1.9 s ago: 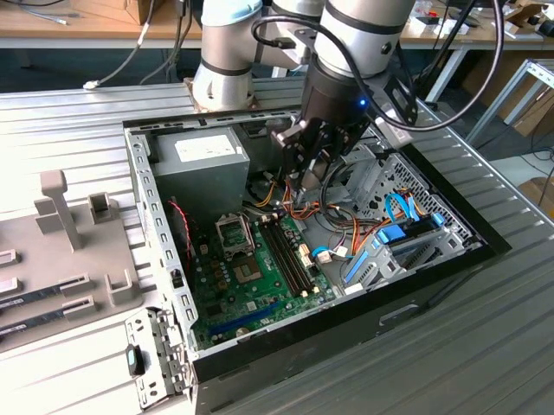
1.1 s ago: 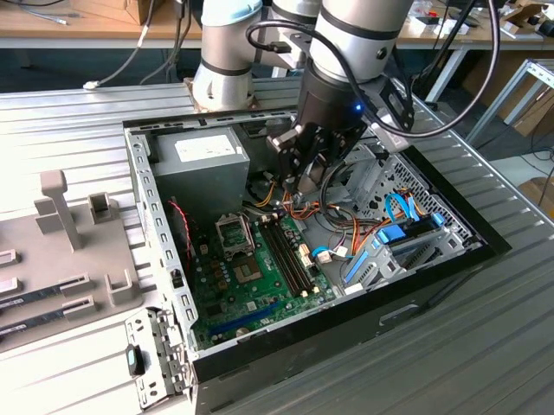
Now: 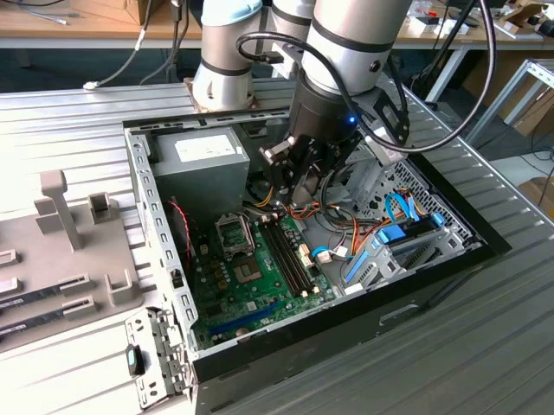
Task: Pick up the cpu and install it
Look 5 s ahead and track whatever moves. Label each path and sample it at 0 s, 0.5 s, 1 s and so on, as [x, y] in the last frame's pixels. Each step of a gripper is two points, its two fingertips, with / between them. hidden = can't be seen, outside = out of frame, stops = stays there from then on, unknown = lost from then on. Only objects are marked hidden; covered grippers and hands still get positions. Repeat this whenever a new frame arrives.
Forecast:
square silver CPU: [300, 195] [299, 196] [298, 197] [297, 198] [295, 200] [290, 201] [289, 201] [288, 202] [286, 203] stops
gripper: [308, 191]/[286, 199] [304, 195]/[282, 203] [304, 195]/[281, 204] [303, 195]/[280, 204] [303, 195]/[280, 204] [297, 197]/[274, 206] [296, 198]/[273, 207] [295, 198]/[272, 207] [294, 199]/[270, 208] stops

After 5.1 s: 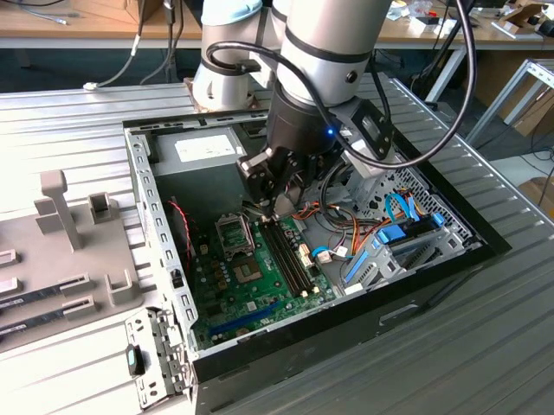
square silver CPU: [283, 206] [282, 207] [281, 208] [280, 209] [279, 211] [278, 212] [278, 213] stops
gripper: [292, 201]/[268, 210] [290, 203]/[266, 212] [290, 204]/[265, 213] [289, 205]/[265, 214] [288, 206]/[264, 215] [288, 207]/[263, 216] [287, 208]/[263, 217] stops

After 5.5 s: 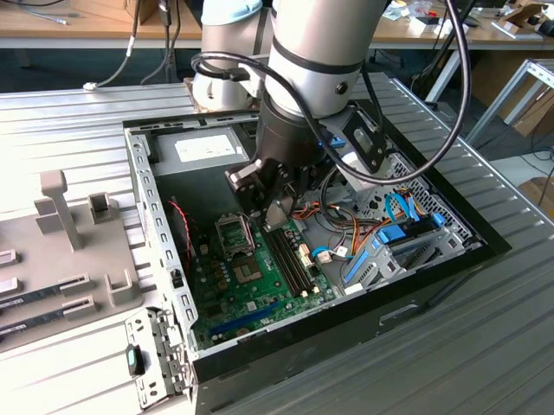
square silver CPU: [274, 216] [274, 217] [273, 218] [273, 219] [273, 219] [272, 219] [272, 220] [272, 221] [271, 223] [271, 226] [270, 228]
gripper: [284, 211]/[259, 221] [284, 212]/[259, 221] [283, 212]/[258, 222] [283, 213]/[258, 223] [283, 213]/[258, 223] [282, 214]/[257, 224] [282, 215]/[257, 224] [282, 216]/[257, 225] [280, 217]/[255, 227] [280, 220]/[255, 230] [279, 223]/[255, 233]

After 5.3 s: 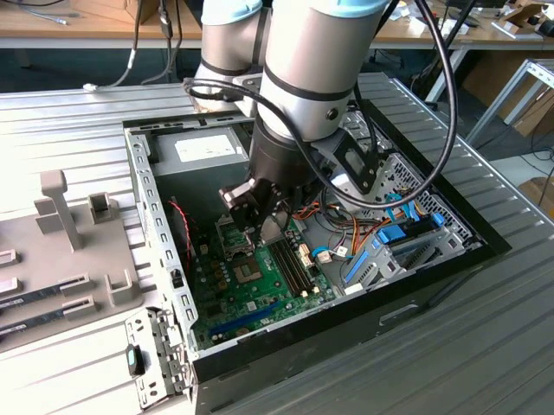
square silver CPU: [270, 230] [270, 232] [270, 235] [270, 236] [270, 238] [270, 239] [270, 240] [269, 241] stops
gripper: [279, 225]/[254, 235] [279, 228]/[254, 238] [279, 230]/[254, 240] [279, 232]/[254, 242] [278, 233]/[254, 244] [278, 234]/[254, 245] [278, 236]/[254, 246] [278, 237]/[254, 247] stops

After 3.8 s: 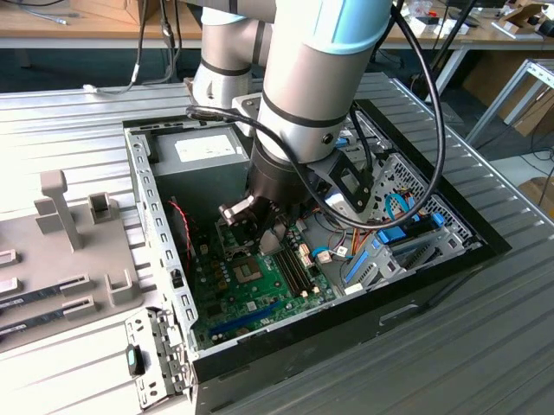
square silver CPU: [269, 242] [269, 244] [268, 245] [268, 246] [268, 247] [267, 248] [267, 249] stops

